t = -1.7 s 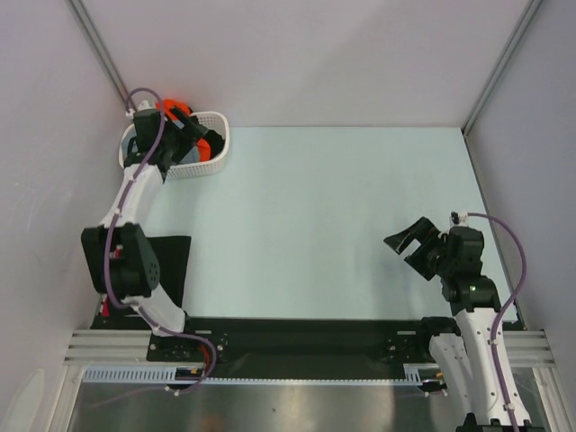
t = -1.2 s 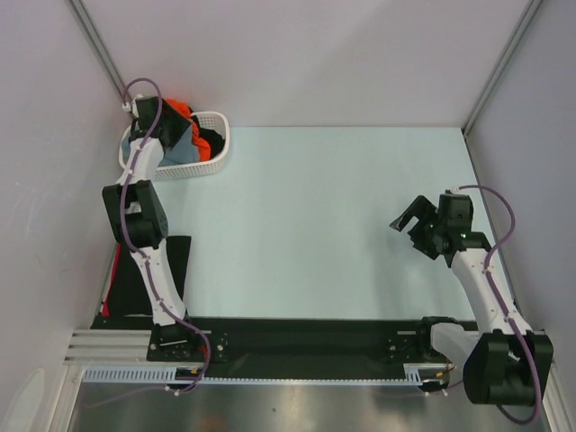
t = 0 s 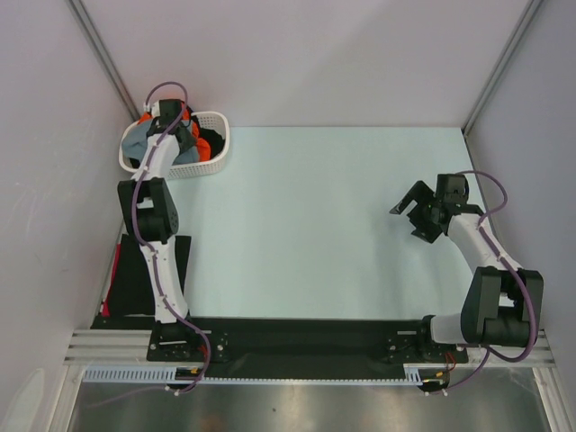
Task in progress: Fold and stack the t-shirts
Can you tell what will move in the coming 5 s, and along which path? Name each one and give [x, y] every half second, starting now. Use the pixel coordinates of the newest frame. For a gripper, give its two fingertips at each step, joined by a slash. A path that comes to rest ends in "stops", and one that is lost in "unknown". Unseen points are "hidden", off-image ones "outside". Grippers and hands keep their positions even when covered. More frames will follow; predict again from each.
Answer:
grey-blue t-shirt: [161, 142] [162, 142] [197, 137] [212, 128] [305, 217] [309, 236] [309, 239] [308, 239] [303, 236] [307, 238] [316, 247]
robot's left gripper: [183, 150]/[189, 146] [186, 146]/[186, 146] [193, 110]/[193, 110] [224, 82]/[224, 82] [257, 199]/[273, 195] [246, 255]/[266, 251] [261, 250]/[278, 249] [267, 246]/[267, 246] [253, 207]/[253, 207] [243, 215]/[243, 215] [255, 203]/[267, 202]
robot's right gripper: [392, 212]/[412, 231] [392, 210]/[414, 228] [366, 217]/[392, 228] [365, 225]/[390, 234] [359, 247]/[384, 257] [344, 255]/[363, 260] [332, 212]/[349, 220] [337, 210]/[337, 210] [359, 170]/[359, 170] [389, 203]/[389, 203] [369, 166]/[369, 166]

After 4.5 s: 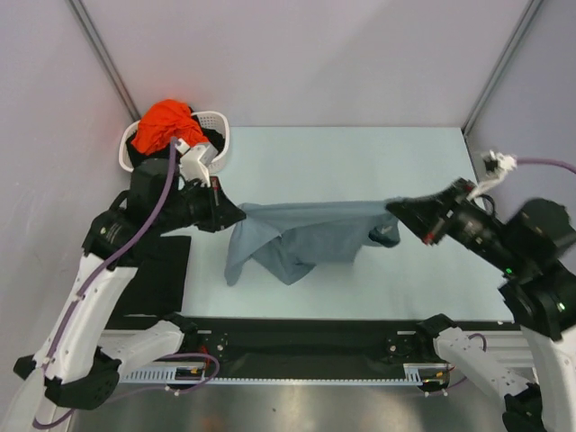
grey-blue t-shirt: [304, 235] [316, 246] [322, 250] [323, 251] [324, 250] [315, 217] [329, 224] [341, 221] [319, 186] stops
robot's left gripper: [244, 213]/[244, 213] [255, 204]/[265, 203] [254, 213]/[274, 216] [246, 259]/[265, 261] [251, 260]/[251, 260] [172, 199]/[172, 199] [138, 181]/[138, 181] [230, 148]/[231, 148] [222, 135]/[233, 131] [234, 154]/[256, 153] [224, 231]/[236, 223]
robot's right gripper: [387, 200]/[387, 200] [367, 166]/[367, 166] [382, 188]/[382, 188] [380, 196]/[380, 196] [374, 187]/[374, 187] [434, 144]/[434, 144] [505, 145]/[505, 145] [428, 120]/[428, 120] [404, 127]/[411, 135] [400, 161]/[413, 172] [406, 214]/[412, 218]

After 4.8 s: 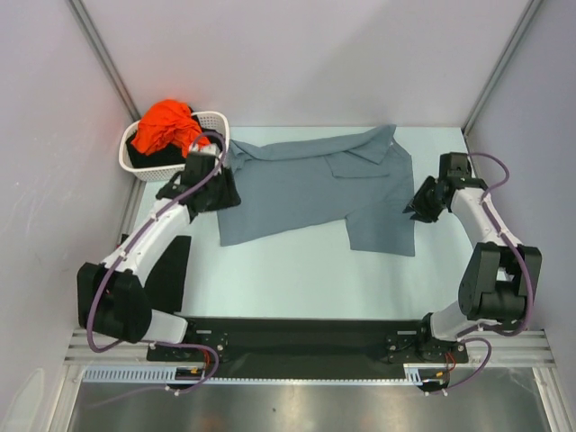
grey-blue t-shirt: [319, 187] [319, 187] [319, 187] [319, 187] [319, 187] [319, 187] [319, 187] [318, 182] [330, 196] [345, 253] [347, 231]
robot's left gripper: [223, 204]/[239, 200] [222, 249]/[231, 238] [225, 249]/[230, 237] [224, 243]/[224, 243] [223, 237]/[223, 237] [225, 236]/[225, 236] [225, 236]/[225, 236] [222, 227]/[222, 227] [209, 204]/[209, 204] [154, 180]/[154, 180] [179, 111]/[179, 111]
robot's right gripper: [405, 211]/[411, 216] [401, 217]/[408, 222] [402, 221]/[409, 227] [402, 230]/[412, 238] [409, 242]/[418, 248] [409, 250]/[418, 256] [411, 251]/[411, 252] [416, 216]/[416, 216] [443, 163]/[443, 163] [573, 179]/[573, 179] [548, 59]/[548, 59]

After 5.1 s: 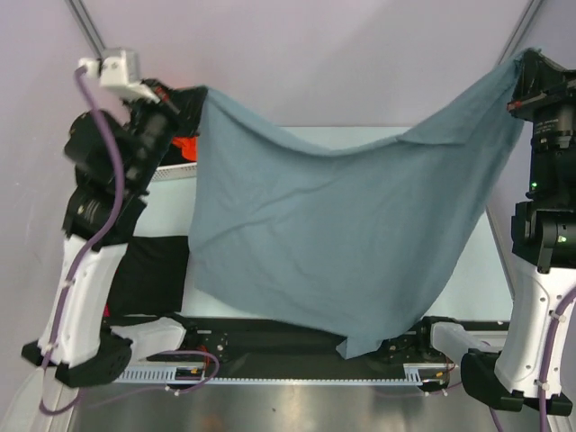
grey-blue t-shirt: [347, 214] [396, 147] [341, 213] [345, 254] [343, 252] [338, 239] [334, 229] [333, 227] [332, 236] [331, 245] [331, 247]
robot's left gripper: [202, 85]/[202, 85] [149, 70]/[149, 70] [75, 101]/[75, 101] [209, 101]/[209, 101] [249, 158]/[249, 158] [246, 145]/[246, 145] [250, 130]/[250, 130] [252, 135]/[252, 135] [252, 147]/[252, 147] [244, 156]/[244, 156] [237, 175]/[237, 175]
robot's right gripper: [537, 49]/[537, 49] outside outside [496, 60]/[496, 60] [423, 132]/[423, 132] [415, 109]/[415, 109] [408, 96]/[408, 96] [407, 101]/[407, 101] [430, 120]/[430, 120] [423, 183]/[423, 183] [422, 204]/[422, 204]

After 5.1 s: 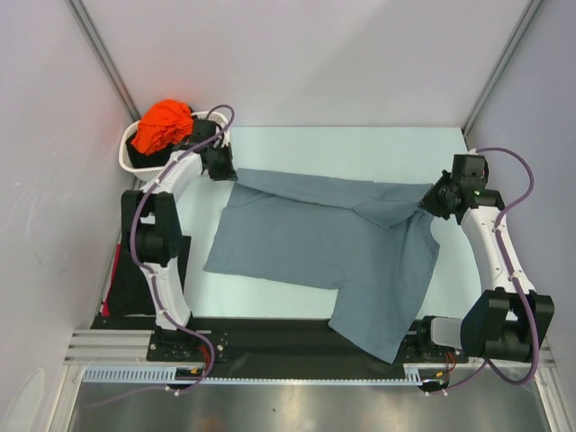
robot's left gripper: [236, 178]/[236, 178] [233, 188]/[233, 188] [233, 197]/[233, 197] [232, 197]/[233, 197] [231, 198]/[233, 197] [225, 198]/[234, 197] [226, 182]/[235, 180] [246, 188]/[253, 186] [251, 189]/[258, 187] stops
robot's right gripper: [421, 205]/[421, 205] [424, 214]/[424, 214] [424, 215]/[424, 215] [422, 218]/[422, 218] [420, 243]/[420, 243] [417, 248]/[417, 248] [412, 244]/[426, 256] [428, 184]/[440, 195] [424, 187]/[434, 196] [431, 190]/[431, 190] [437, 183]/[443, 189]

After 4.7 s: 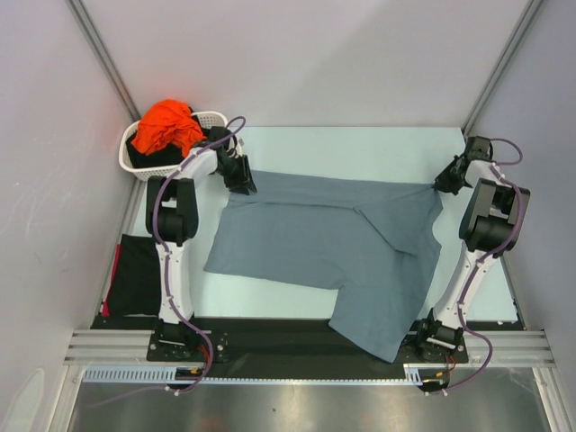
robot's left gripper: [250, 193]/[256, 191] [246, 194]/[257, 191] [261, 207]/[268, 206] [256, 222]/[264, 222] [254, 224]/[262, 224] [255, 221]/[264, 220] [260, 220]/[268, 220] stops
robot's right gripper: [436, 188]/[436, 188] [440, 185]/[454, 196] [391, 234]/[396, 235] [382, 249]/[389, 250] [385, 224]/[393, 226] [389, 196]/[402, 198] [389, 213]/[398, 217] [388, 214]/[394, 219] [385, 215]/[389, 218] [386, 218]/[386, 218] [380, 234]/[380, 234]

